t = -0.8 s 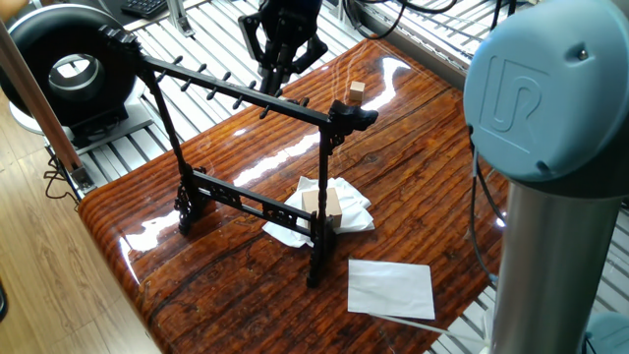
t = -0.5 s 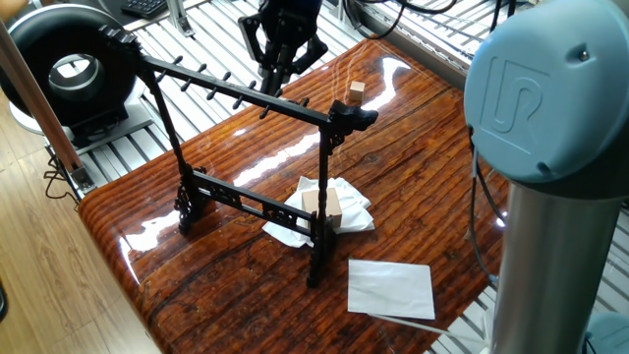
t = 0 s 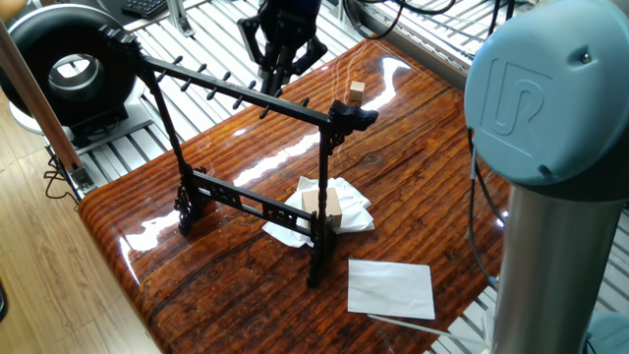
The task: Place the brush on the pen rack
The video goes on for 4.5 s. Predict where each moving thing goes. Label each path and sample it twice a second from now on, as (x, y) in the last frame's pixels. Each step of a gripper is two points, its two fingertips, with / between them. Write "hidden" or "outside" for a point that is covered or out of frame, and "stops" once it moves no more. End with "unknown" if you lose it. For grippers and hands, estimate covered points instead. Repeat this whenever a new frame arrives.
brown calligraphy brush: (258, 95) (258, 95) (258, 95) (258, 93) (258, 94) (259, 94) (258, 99) (297, 159) (311, 165) (303, 164)
gripper: (270, 100)/(270, 100) (271, 101)/(272, 101) (271, 101)/(272, 101) (270, 102)/(271, 102) (270, 103)/(271, 103) (269, 103)/(275, 103) (262, 101)/(278, 102) (261, 99)/(277, 101) (271, 96)/(277, 97) (298, 88)/(299, 88)

